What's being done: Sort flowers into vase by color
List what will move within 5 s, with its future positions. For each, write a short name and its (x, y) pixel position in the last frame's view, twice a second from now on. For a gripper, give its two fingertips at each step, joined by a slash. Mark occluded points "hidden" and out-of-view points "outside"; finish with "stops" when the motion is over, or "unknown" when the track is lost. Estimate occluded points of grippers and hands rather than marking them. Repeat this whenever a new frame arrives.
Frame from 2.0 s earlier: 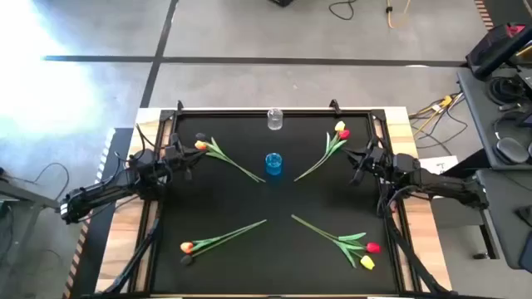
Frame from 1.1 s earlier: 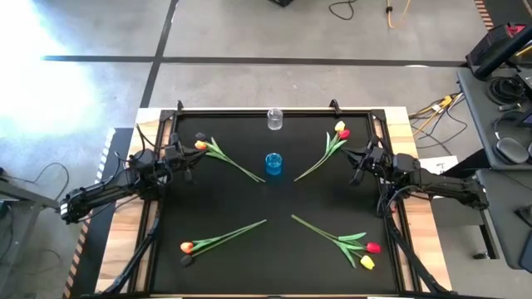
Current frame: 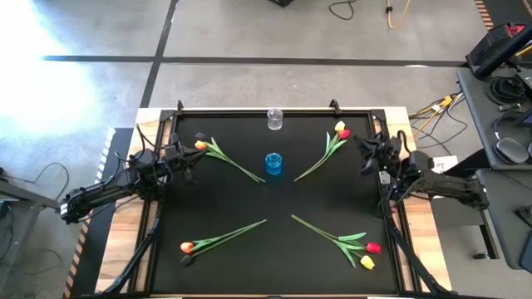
yellow tulip: (325, 151) (325, 151) (325, 151) (325, 151) (325, 151) (325, 151) (324, 150) (320, 147) (316, 145) (314, 143) (312, 141)
robot's right gripper: (349, 137)/(349, 137) (340, 129)/(340, 129) (331, 134)/(333, 135) (329, 141)/(334, 144) (325, 143)/(331, 146) (328, 145)/(332, 147) (327, 143)/(332, 144) (321, 142)/(328, 143) (317, 134)/(320, 134) (312, 140)/(321, 140) (313, 142)/(314, 142)

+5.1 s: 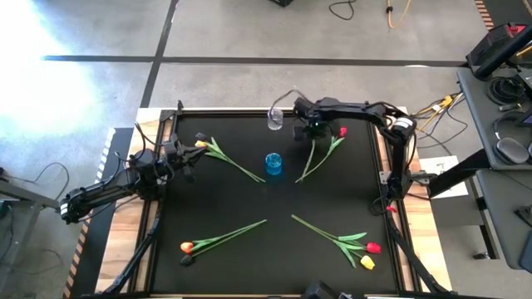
yellow tulip: (312, 140) (297, 86) (281, 67) (274, 71) (271, 79) (269, 88) (269, 91) (266, 88) stops
robot's left gripper: (207, 150)/(207, 150) (208, 150)/(208, 150) (210, 152)/(210, 152) (210, 151)/(210, 151) (210, 151)/(210, 151) (210, 152)/(210, 152) (210, 152)/(210, 152) (211, 152)/(211, 152) (206, 140)/(206, 140) (202, 149)/(202, 149) (214, 159)/(220, 156)
robot's right gripper: (312, 137)/(312, 137) (297, 87)/(297, 87) (283, 62)/(283, 62) (273, 72)/(273, 71) (272, 78)/(272, 78) (270, 86)/(270, 85) (270, 91)/(273, 88) (267, 97)/(274, 91) (272, 106)/(276, 101) (298, 117)/(298, 116) (321, 110)/(321, 110)

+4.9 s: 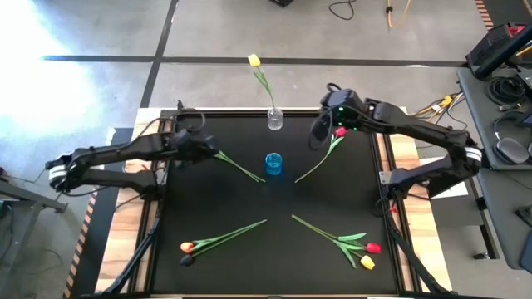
orange tulip: (224, 159) (224, 159) (225, 159) (227, 159) (227, 159) (228, 159) (228, 159) (228, 159) (228, 159) (227, 159) (229, 147)
black tulip: (223, 154) (223, 154) (225, 154) (228, 152) (227, 145) (227, 139) stops
robot's left gripper: (211, 157)/(215, 155) (225, 164)/(231, 159) (233, 160)/(238, 156) (234, 158)/(238, 156) (234, 143)/(234, 143) (233, 142)/(236, 139) (226, 158)/(231, 151) (221, 165)/(226, 159) (218, 161)/(222, 154) (216, 157)/(220, 151) (220, 152)/(220, 151)

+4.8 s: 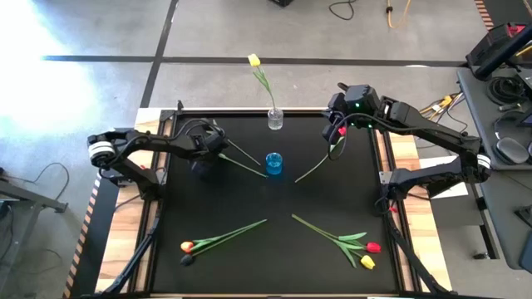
orange tulip: (227, 158) (233, 131) (239, 107) (243, 98) (241, 99) (242, 97) (241, 95) (252, 86) (274, 70) (274, 76) (276, 79)
robot's left gripper: (217, 154)/(218, 153) (227, 139)/(228, 139) (243, 100)/(243, 100) (245, 95)/(245, 95) (245, 96)/(245, 96) (243, 91)/(243, 91) (243, 92)/(243, 92) (243, 88)/(242, 91) (240, 93)/(240, 97) (230, 112)/(230, 113) (228, 112)/(229, 113)
robot's right gripper: (321, 113)/(321, 113) (319, 111)/(319, 111) (283, 117)/(283, 117) (252, 109)/(254, 104) (244, 106)/(245, 104) (246, 109)/(248, 102) (240, 107)/(241, 105) (250, 91)/(250, 91) (274, 75)/(274, 75) stops

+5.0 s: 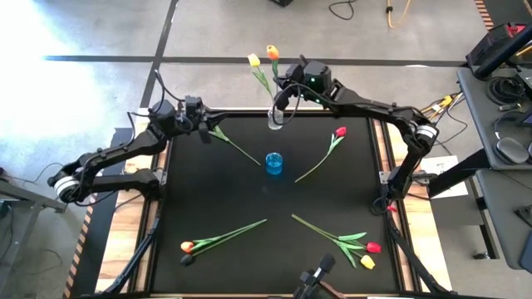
yellow tulip: (339, 243) (339, 243) (339, 243) (339, 243) (339, 243) (339, 243) (339, 243) (339, 243) (339, 243) (331, 247) (320, 251)
robot's left gripper: (228, 112)/(229, 113) (229, 111)/(229, 112) (230, 113)/(230, 114) (229, 115)/(229, 117) (230, 127)/(230, 128) (221, 136)/(220, 138) (216, 139)/(216, 141) (218, 145)/(218, 146) stops
robot's right gripper: (274, 79)/(274, 78) (270, 83)/(270, 83) (270, 87)/(271, 87) (269, 95)/(274, 89) (274, 137)/(279, 131) (260, 205)/(264, 198) (316, 242)/(320, 234) (335, 247)/(338, 241) (337, 247)/(340, 241) (337, 246)/(339, 242) (325, 250)/(325, 249)

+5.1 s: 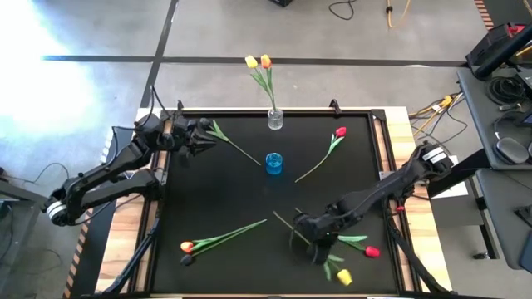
yellow tulip: (318, 252) (264, 218) (240, 169) (220, 155) (218, 160) (220, 167) (226, 144) (247, 109) (263, 93) (267, 85) (271, 78)
robot's left gripper: (217, 143)/(216, 144) (207, 131)/(207, 133) (207, 118)/(208, 123) (230, 118)/(230, 128) (236, 119)/(237, 124) (235, 129)/(235, 129) (234, 137)/(234, 137) (258, 121)/(258, 121) (272, 86)/(272, 86) (278, 85)/(278, 85) (275, 91)/(275, 91)
robot's right gripper: (318, 251)/(318, 251) (263, 222)/(263, 222) (243, 159)/(243, 160) (217, 145)/(217, 145) (220, 139)/(220, 139) (220, 148)/(220, 149) (224, 136)/(225, 143) (266, 120)/(267, 121) (313, 92)/(314, 91) (305, 93)/(307, 91) (272, 89)/(275, 83)

